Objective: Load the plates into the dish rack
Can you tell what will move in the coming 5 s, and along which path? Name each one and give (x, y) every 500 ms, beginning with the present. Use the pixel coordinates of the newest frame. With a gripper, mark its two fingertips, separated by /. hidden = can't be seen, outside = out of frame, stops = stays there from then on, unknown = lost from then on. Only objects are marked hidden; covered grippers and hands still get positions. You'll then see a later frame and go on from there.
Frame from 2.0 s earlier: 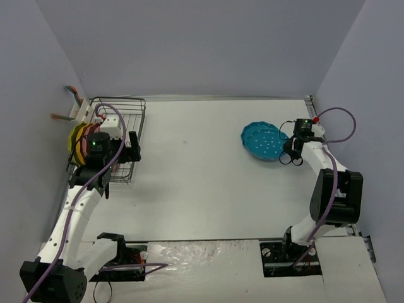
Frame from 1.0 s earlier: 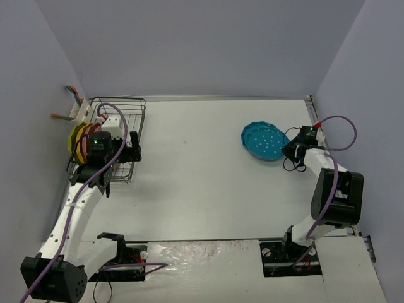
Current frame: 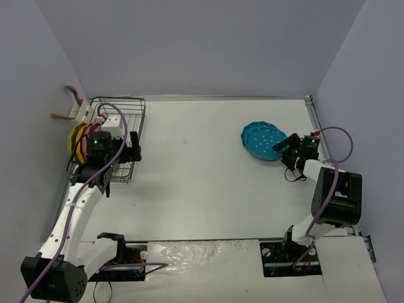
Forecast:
blue polka-dot plate: (266, 144) (266, 142) (265, 138) (264, 133) (242, 131) (216, 134) (213, 133) (209, 142) (172, 139) (122, 130) (112, 135)
robot's left gripper: (116, 149)/(140, 148) (116, 149)/(140, 148) (116, 149)/(140, 148) (129, 148)/(152, 147) (164, 140)/(183, 136) (185, 140)/(202, 135) (197, 135)/(203, 132) (195, 141)/(198, 140) (158, 138)/(163, 139) (100, 119)/(107, 120) (100, 127)/(106, 129)
robot's right gripper: (274, 147)/(283, 160) (275, 149)/(280, 157) (278, 151)/(280, 154) (279, 145)/(280, 148) (255, 135)/(256, 137) (232, 136)/(232, 138) (229, 134)/(230, 136) (226, 134)/(229, 141) (239, 132)/(252, 137) (243, 135)/(257, 141) (245, 139)/(259, 146)

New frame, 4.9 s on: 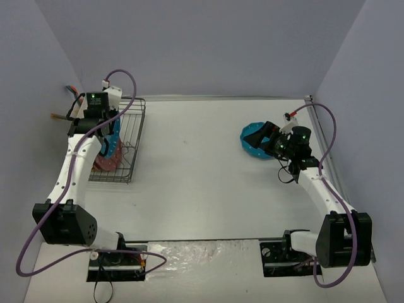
blue polka-dot plate: (111, 134) (116, 141) (114, 147) stops
blue polka-dot plate: (261, 140) (261, 140) (261, 140) (261, 140) (261, 140) (257, 140) (248, 142) (222, 153) (211, 156) stops
robot's left gripper: (99, 125)/(105, 126) (105, 132)/(110, 134) (103, 133)/(114, 136) (96, 127)/(119, 131) (104, 132)/(131, 131) (134, 146)/(159, 144) (165, 157)/(186, 154) (182, 170)/(200, 163) (186, 177)/(203, 168) (197, 171)/(210, 158) (200, 168)/(203, 163)
robot's right gripper: (245, 138)/(259, 145) (245, 141)/(259, 148) (248, 141)/(263, 149) (262, 145)/(279, 157) (272, 149)/(284, 159) (273, 150)/(279, 155) (266, 151)/(268, 152) (239, 160)/(240, 161) (231, 159)/(232, 161) (228, 158)/(229, 160) (228, 162)/(229, 164)

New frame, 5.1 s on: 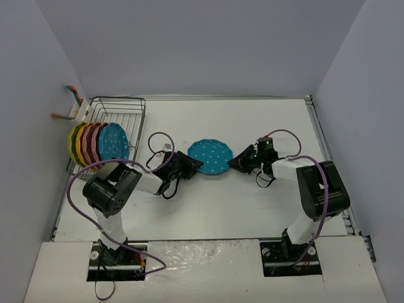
blue polka-dot plate: (210, 157) (208, 158) (199, 159) (142, 122) (120, 131) (125, 142) (124, 146) (120, 148) stops
robot's left gripper: (200, 167)/(202, 163) (197, 165)/(200, 162) (185, 161)/(189, 159) (131, 121)/(137, 122) (104, 122)/(110, 124) (111, 132)/(117, 133) (111, 137)/(120, 139) (102, 130)/(122, 133) (73, 136)/(104, 133) (67, 172)/(98, 167) (82, 180)/(111, 175)
robot's right gripper: (228, 163)/(229, 165) (226, 154)/(235, 165) (234, 143)/(251, 152) (241, 140)/(259, 146) (243, 145)/(261, 152) (246, 146)/(265, 153) (246, 147)/(265, 154) (247, 146)/(266, 151) (255, 129)/(275, 134) (276, 127)/(302, 130) (288, 137)/(317, 141)

